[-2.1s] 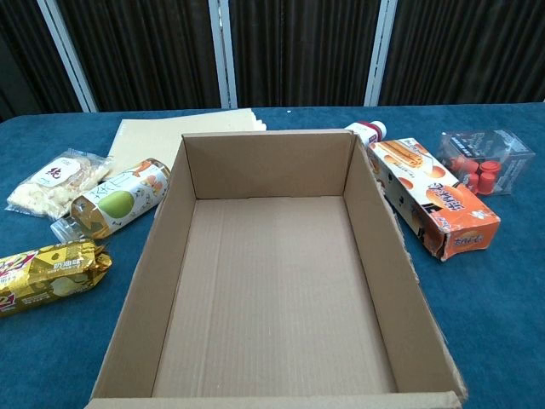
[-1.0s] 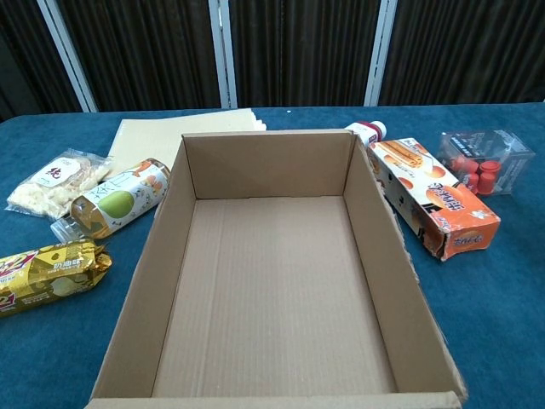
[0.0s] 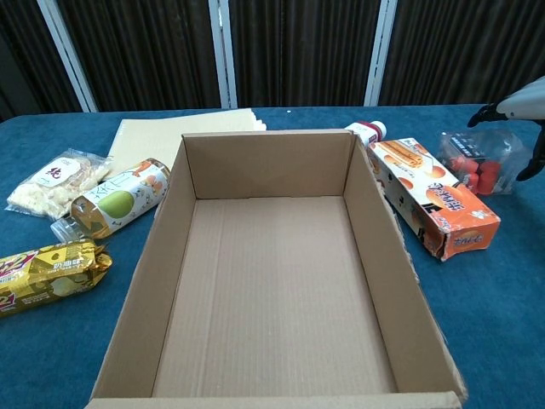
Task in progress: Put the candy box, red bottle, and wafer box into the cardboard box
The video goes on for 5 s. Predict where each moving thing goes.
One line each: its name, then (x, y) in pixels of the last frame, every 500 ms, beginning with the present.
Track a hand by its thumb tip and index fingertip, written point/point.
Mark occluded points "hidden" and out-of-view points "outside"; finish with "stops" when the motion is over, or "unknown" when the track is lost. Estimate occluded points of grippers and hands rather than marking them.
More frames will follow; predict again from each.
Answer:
clear plastic candy box: (484, 163) (478, 158) (461, 140) (398, 106) (293, 81) (263, 227) (249, 231) stops
orange and white wafer box: (431, 198) (430, 198) (421, 198) (416, 199) (428, 200) stops
five-fingered robot hand: (519, 178)/(469, 124) (507, 170)/(475, 129) (493, 151)/(464, 106) (436, 122)/(403, 59) (338, 98)/(302, 22) (323, 169)/(254, 78) (352, 132)/(287, 44) (398, 72)/(361, 0) (435, 70)/(398, 11) (385, 125)/(350, 62) (365, 150)/(325, 101)

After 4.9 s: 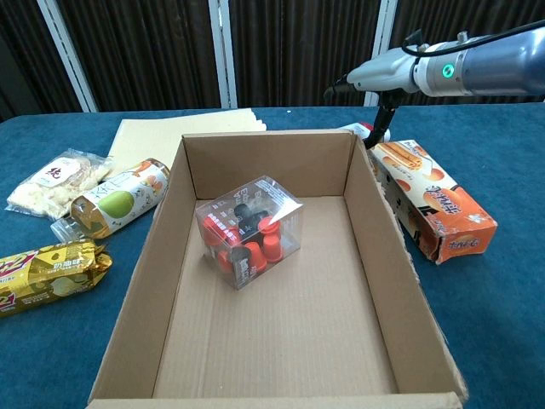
red bottle with white cap: (350, 140) (350, 140) (351, 140) (365, 143) (346, 117) (322, 65) (354, 38) (328, 179) (303, 270) (314, 288) (317, 288)
orange and white wafer box: (428, 200) (428, 200) (428, 200) (447, 212) stops
five-fingered robot hand: (364, 147)/(326, 96) (366, 162)/(318, 122) (361, 164)/(315, 129) (354, 159)/(326, 132) (342, 136)/(314, 98) (312, 86)/(288, 32) (340, 71)/(307, 0) (326, 195)/(273, 108) (318, 219)/(238, 109) (348, 146)/(279, 54) (399, 70)/(356, 15)

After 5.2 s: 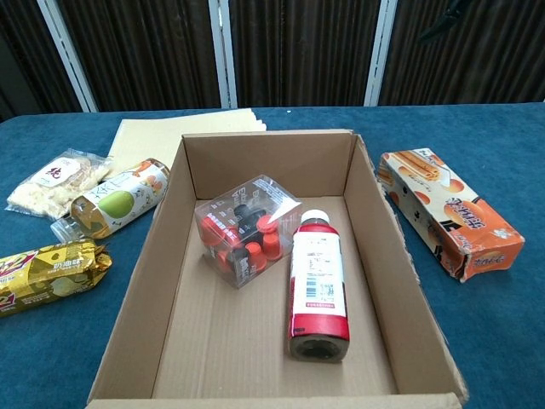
five-fingered robot hand: (419, 40)/(387, 0) (399, 101)/(379, 35) (366, 129)/(352, 62) (364, 140)/(350, 77) (375, 145)/(362, 85) (370, 157)/(354, 97) (375, 166)/(357, 108) (405, 161)/(392, 107) (465, 145)/(453, 89) (495, 134)/(481, 73) (480, 130)/(462, 66)

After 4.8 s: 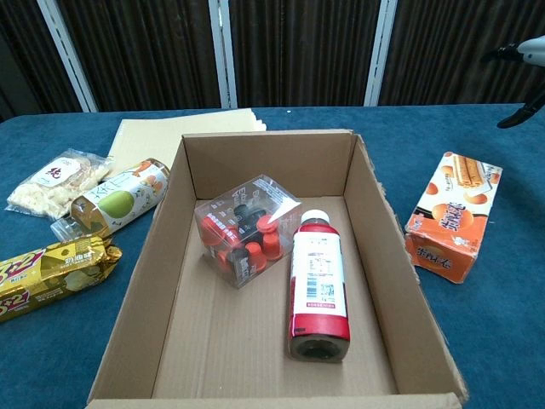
orange and white wafer box: (453, 217) (453, 217) (453, 217) (458, 218) (469, 218) (473, 218) (473, 218) (473, 218) (473, 218) (473, 218) (481, 226)
five-fingered robot hand: (499, 125)/(482, 60) (450, 138)/(431, 75) (418, 156)/(399, 95) (424, 172)/(408, 115) (464, 174)/(447, 117) (491, 152)/(471, 88) (513, 144)/(482, 77) (543, 195)/(502, 129) (535, 242)/(482, 175) (509, 251)/(447, 182) (489, 257)/(435, 192)

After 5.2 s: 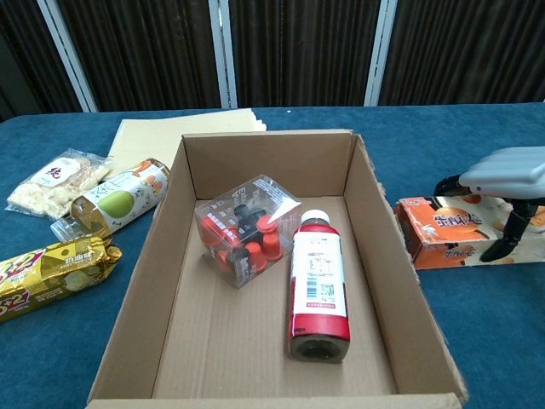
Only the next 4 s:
red bottle with white cap: (318, 288) (318, 288) (318, 288) (318, 288) (318, 288) (337, 289) (341, 289) stops
orange and white wafer box: (486, 231) (488, 204) (488, 128) (422, 79) (315, 215) (295, 276) (285, 288) stops
five-fingered robot hand: (482, 259)/(437, 197) (480, 231)/(445, 172) (480, 160)/(444, 95) (408, 115)/(369, 35) (318, 248)/(260, 162) (271, 295)/(179, 184) (288, 135)/(210, 36) (435, 70)/(395, 0) outside

